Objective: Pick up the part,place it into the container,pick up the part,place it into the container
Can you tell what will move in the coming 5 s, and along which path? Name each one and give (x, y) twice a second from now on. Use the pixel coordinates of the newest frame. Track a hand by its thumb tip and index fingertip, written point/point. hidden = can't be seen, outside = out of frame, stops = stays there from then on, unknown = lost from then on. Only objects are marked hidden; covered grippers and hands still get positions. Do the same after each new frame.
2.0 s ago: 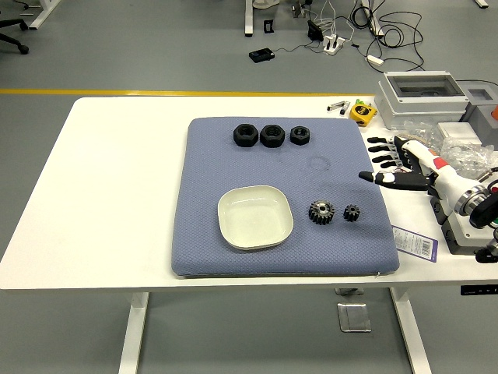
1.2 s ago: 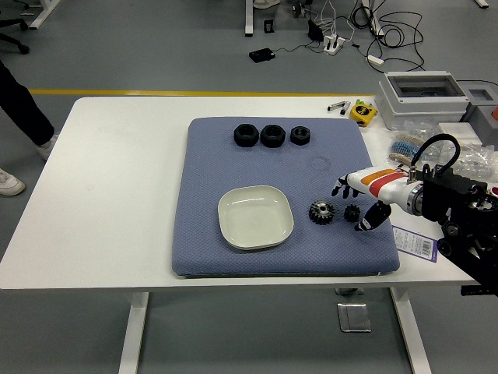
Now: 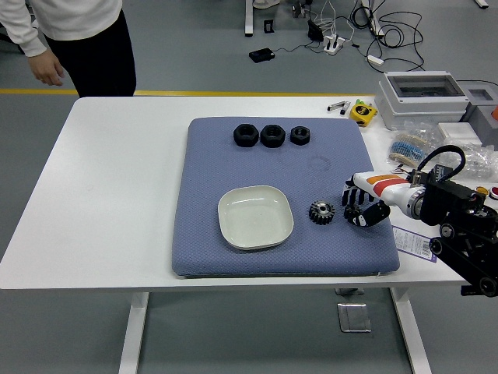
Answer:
small black gear: (352, 213) (352, 213) (352, 206) (301, 201) (264, 203) (269, 210) stops
five-fingered robot hand: (351, 221)/(344, 204) (350, 218)/(346, 205) (350, 212)/(345, 197) (299, 209)/(293, 192) (263, 211)/(256, 193) (258, 216)/(253, 174) (289, 206)/(283, 160) (317, 221)/(310, 180) (323, 230)/(317, 193) (321, 228)/(317, 200) (321, 225)/(321, 201)

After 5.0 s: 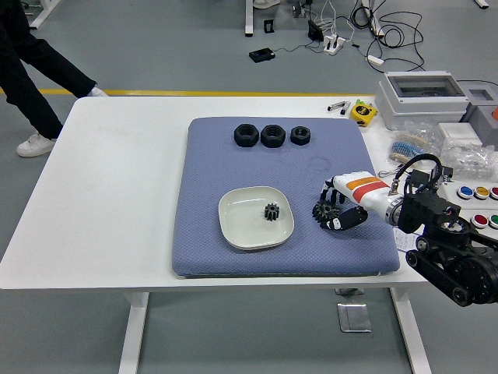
large metal gear: (325, 211) (311, 203) (273, 197) (258, 221) (255, 225) stops
five-fingered robot hand: (321, 225)/(321, 201) (307, 217)/(307, 192) (277, 210)/(268, 186) (263, 231)/(255, 204) (247, 224)/(240, 179) (296, 153)/(307, 118) (395, 93)/(401, 95) (471, 100)/(440, 108) (468, 114)/(440, 121) (464, 114)/(436, 121) (459, 116)/(431, 124)

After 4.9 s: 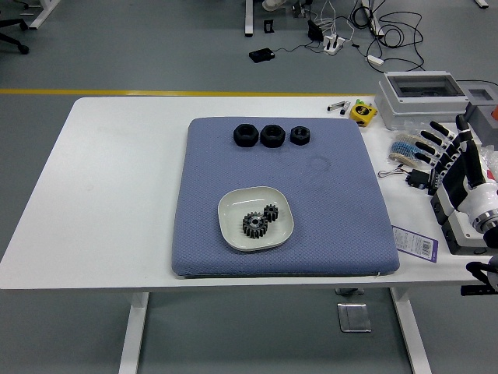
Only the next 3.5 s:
five-fingered robot hand: (459, 115)/(431, 123) (461, 119)/(433, 128) (458, 124)/(430, 132) (458, 125)/(430, 134) (463, 125)/(433, 134) (463, 124)/(434, 133) stops

